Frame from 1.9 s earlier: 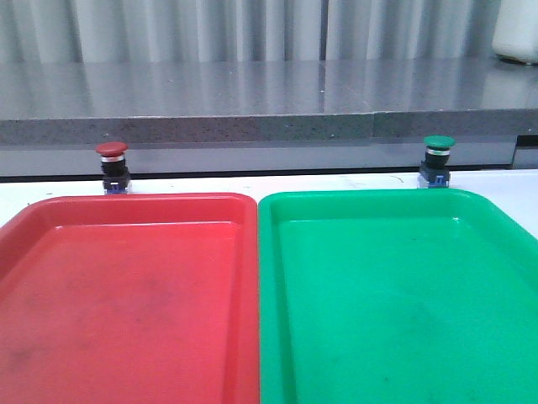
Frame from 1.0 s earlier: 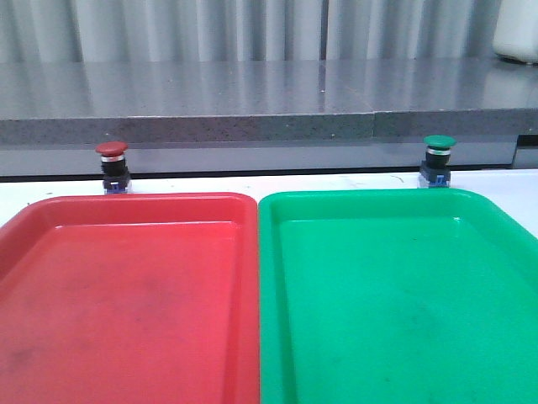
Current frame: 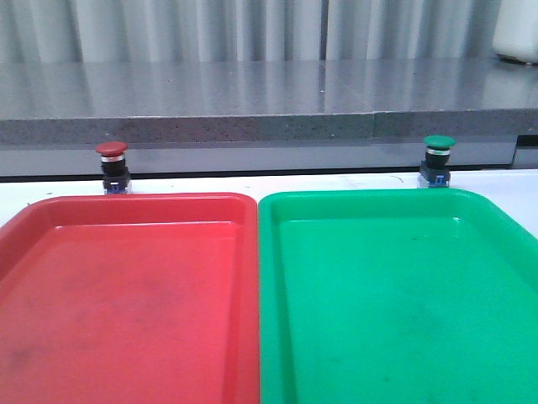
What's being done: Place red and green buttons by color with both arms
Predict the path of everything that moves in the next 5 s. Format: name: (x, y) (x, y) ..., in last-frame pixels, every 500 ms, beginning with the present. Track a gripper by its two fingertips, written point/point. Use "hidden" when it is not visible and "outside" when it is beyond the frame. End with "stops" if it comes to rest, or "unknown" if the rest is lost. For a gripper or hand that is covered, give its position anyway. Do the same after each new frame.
red push button: (113, 171) (113, 171) (113, 171) (113, 171) (113, 171) (113, 171) (113, 171) (114, 171) (115, 170) (104, 149) (66, 71)
robot's left gripper: outside outside outside outside (8, 83)/(69, 88) (80, 141)/(128, 146) (102, 172)/(144, 179) (108, 176)/(148, 187) (116, 177)/(138, 184) (109, 153)/(132, 160) (63, 44)/(91, 51)

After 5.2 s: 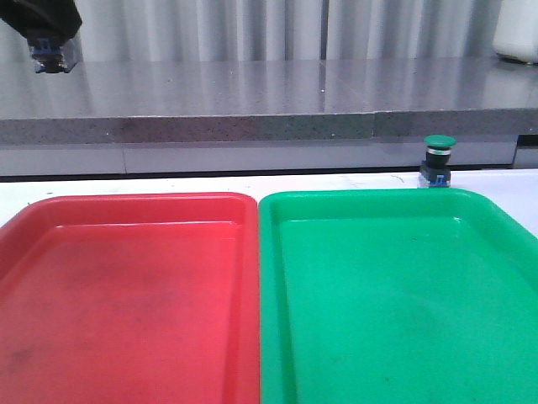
red push button: (49, 37) (63, 131) (101, 228) (110, 249) (110, 254) stops
robot's left gripper: (36, 24)/(68, 32) (58, 143)/(89, 152) (102, 239)/(130, 252) (111, 265)/(139, 278) (100, 258)/(150, 281) (49, 82)/(110, 96) outside outside stops
robot's right gripper: outside outside outside outside outside outside outside outside outside outside (498, 54)/outside

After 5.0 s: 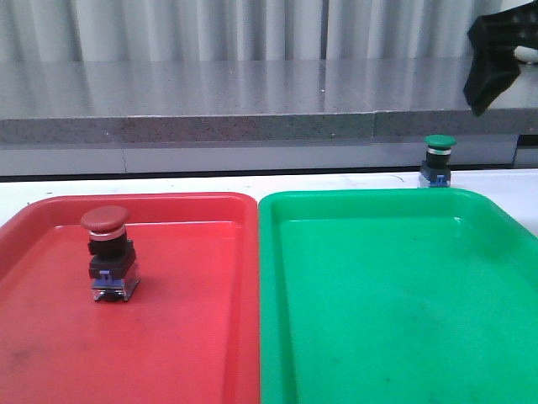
green push button: (436, 164) (436, 164) (439, 147) (446, 107) (444, 88) (438, 145) (430, 219) (425, 242) stops
robot's right gripper: (490, 58)/outside (430, 107)/(483, 112) (421, 135)/(449, 138) (433, 82)/(460, 85) (418, 23)/(450, 27) (415, 95)/(450, 95) (392, 190)/(424, 186) (380, 198)/(427, 192) (402, 118)/(459, 114) outside outside

